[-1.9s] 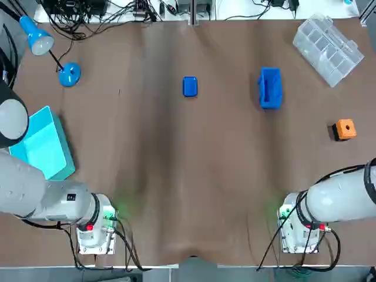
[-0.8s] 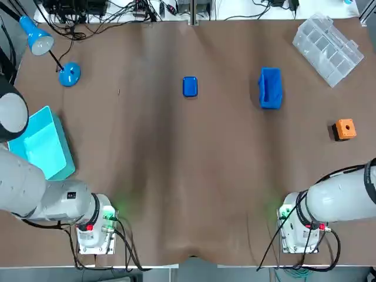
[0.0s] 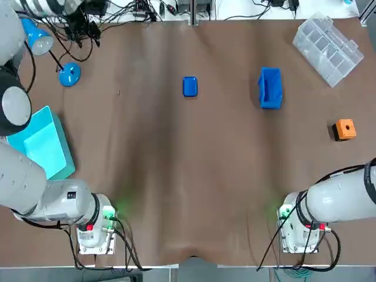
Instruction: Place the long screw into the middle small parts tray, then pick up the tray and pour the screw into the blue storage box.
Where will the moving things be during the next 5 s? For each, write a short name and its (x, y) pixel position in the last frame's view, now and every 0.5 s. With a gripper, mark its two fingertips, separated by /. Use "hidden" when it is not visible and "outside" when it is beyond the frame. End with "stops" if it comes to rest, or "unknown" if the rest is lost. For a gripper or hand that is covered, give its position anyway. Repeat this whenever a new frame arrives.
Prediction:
long screw: (119, 92) (119, 92) (119, 92) (119, 92) (119, 92) (119, 89) (119, 86) (119, 82) (140, 72) (152, 67) hidden
left gripper: (81, 47)/(99, 46) (95, 67)/(112, 65) (107, 80)/(122, 78) (111, 88)/(125, 85) (113, 91)/(125, 89) (115, 90)/(124, 88) (117, 85)/(122, 85) (118, 81)/(120, 81) (139, 72)/(141, 72) (157, 69)/(159, 69) (171, 77)/(173, 77)

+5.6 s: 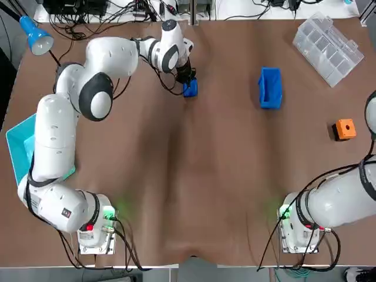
left gripper: (188, 86)/(190, 85) (181, 78)/(190, 76) (168, 65)/(183, 60) outside outside outside outside outside outside outside outside
right gripper: outside (280, 22)/(298, 15) (259, 31)/(276, 27) (234, 46)/(248, 45) (216, 61)/(226, 62) (198, 75)/(205, 78) (192, 82)/(199, 85) (192, 85)/(198, 87) (193, 86)/(197, 87) stops

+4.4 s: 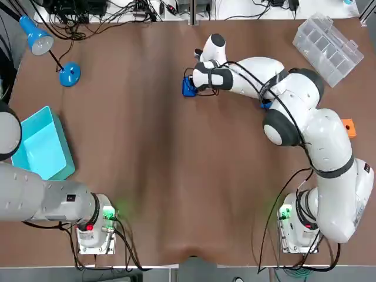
long screw: (190, 87) (188, 85) (187, 84) (196, 65) (230, 51) (259, 54) (270, 60) (277, 69) (283, 77) hidden hidden
small blue parts tray: (189, 86) (188, 85) (187, 83) (196, 64) (230, 51) (259, 53) (270, 60) (277, 68) (283, 76) stops
right gripper: (194, 87)/(196, 88) (193, 85)/(195, 86) (192, 83)/(194, 84) (201, 63)/(203, 64) (236, 48)/(238, 49) (266, 50)/(268, 51) (277, 56)/(278, 57) (282, 62)/(284, 63) (288, 68)/(290, 69) (288, 67)/(290, 68) (286, 65)/(289, 66)

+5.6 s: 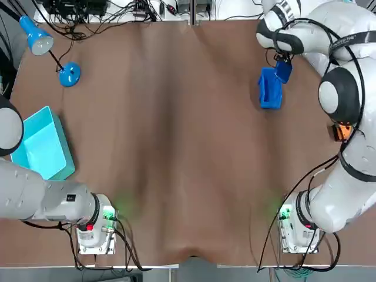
small blue parts tray: (283, 71) (279, 73) (279, 74) (272, 70) (251, 61) (224, 56) (196, 72) (194, 83) (193, 87) stops
right gripper: (284, 62)/(287, 62) (278, 64)/(281, 64) (278, 65)/(280, 66) (273, 61)/(276, 62) (256, 54)/(258, 56) (231, 53)/(233, 55) (203, 71)/(204, 72) (200, 82)/(201, 83) (199, 84)/(201, 86) (208, 74)/(218, 75) (241, 45)/(256, 40)

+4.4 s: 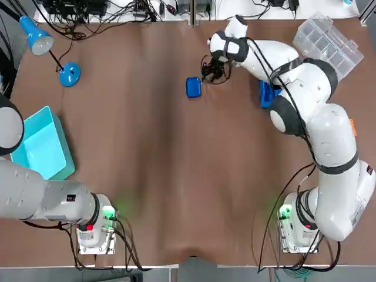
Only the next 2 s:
right gripper: (202, 80)/(210, 82) (234, 51)/(248, 46) (270, 23)/(287, 16) (306, 6)/(323, 1) (324, 10)/(347, 8)

